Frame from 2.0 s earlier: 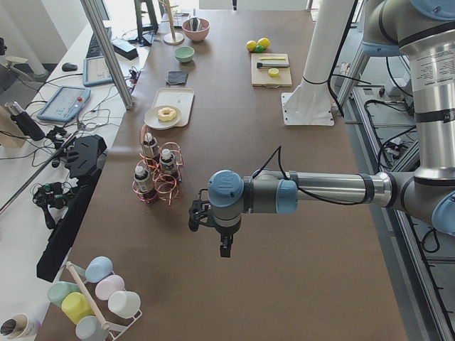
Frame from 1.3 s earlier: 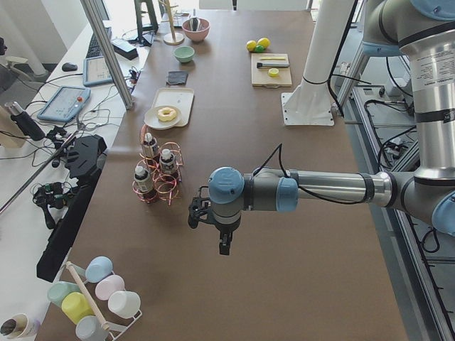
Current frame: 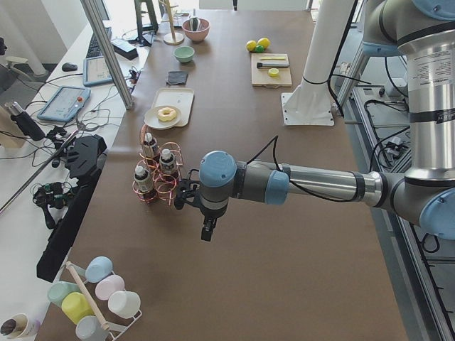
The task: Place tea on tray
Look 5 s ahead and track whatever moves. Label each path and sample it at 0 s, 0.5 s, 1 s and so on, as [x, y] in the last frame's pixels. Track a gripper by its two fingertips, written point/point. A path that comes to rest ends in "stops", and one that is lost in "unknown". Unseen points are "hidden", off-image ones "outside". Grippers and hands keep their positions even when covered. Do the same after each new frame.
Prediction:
robot's left gripper: [208, 236]/[215, 211] [202, 230]/[211, 205] [180, 205]/[194, 183] [168, 180]/[178, 159] [167, 166]/[173, 147] [170, 160]/[175, 145] [167, 162]/[172, 149] [167, 160]/[170, 150] [165, 158]/[168, 149] stops
robot's right gripper: [235, 13]/[235, 6] [230, 11]/[230, 4] [224, 10]/[223, 4] [221, 12]/[221, 7] stops

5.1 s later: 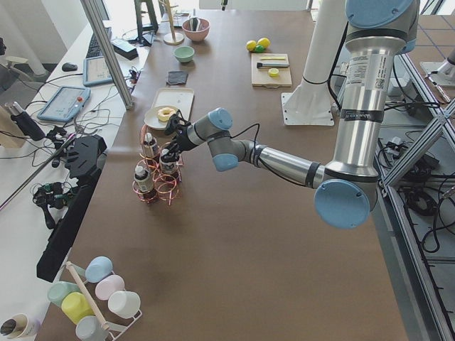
tea bottle with white cap: [168, 166] [166, 156] [164, 146] [168, 133] [184, 113] [202, 96] [216, 87] [219, 90] [222, 93] stops
robot's left gripper: [163, 159]/[166, 150] [161, 156]/[164, 150] [147, 142]/[150, 135] [151, 122]/[155, 115] [170, 100]/[174, 94] [199, 77]/[203, 73] [217, 74]/[221, 71] [221, 78]/[224, 75] [220, 79]/[224, 76] [220, 74]/[228, 66] [216, 73]/[225, 60]

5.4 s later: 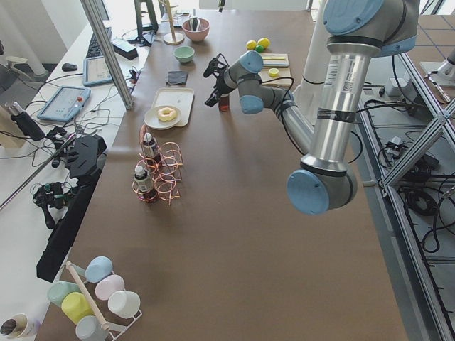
robot's left gripper: [206, 108]/[214, 93] [207, 174]/[217, 157] [204, 222]/[217, 203] [205, 231]/[218, 212] stops
robot's right gripper: [219, 14]/[218, 10] [214, 23]/[213, 20] [209, 50]/[210, 45] [218, 65]/[220, 58] [221, 74]/[223, 64] [223, 78]/[224, 68] [223, 80]/[225, 70] [224, 81]/[225, 73] [223, 81]/[224, 73] stops

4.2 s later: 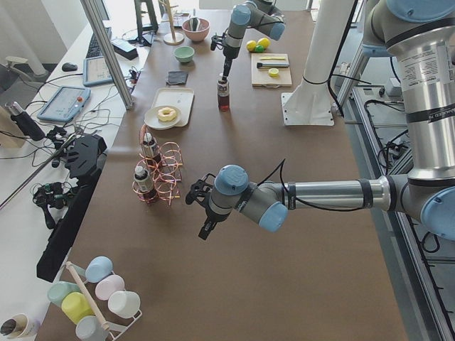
tea bottle with white cap: [223, 94] [223, 94] [223, 94] [209, 90] [193, 85] [177, 80] [174, 81] stops
robot's right gripper: [223, 81]/[224, 73] [222, 83]/[223, 75] [222, 83]/[223, 76] [220, 80]/[221, 77] [204, 69]/[205, 66] [176, 67]/[177, 63] [169, 69]/[170, 65] [169, 71]/[171, 67] [169, 71]/[171, 67] [169, 72]/[170, 68] [166, 70]/[170, 62]

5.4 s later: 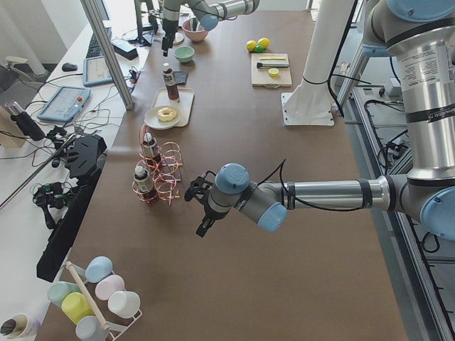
robot's left gripper: [202, 232]/[215, 213] [206, 240]/[217, 219] [213, 246]/[221, 222] [217, 258]/[225, 232] [222, 265]/[229, 238] [226, 274]/[232, 245] [224, 283]/[229, 255] [227, 287]/[232, 258] stops
robot's right gripper: [165, 59]/[170, 51] [184, 36]/[185, 28] [200, 23]/[199, 16] [222, 16]/[220, 8] [235, 8]/[234, 1] [238, 6]/outside [235, 10]/[234, 3] stops

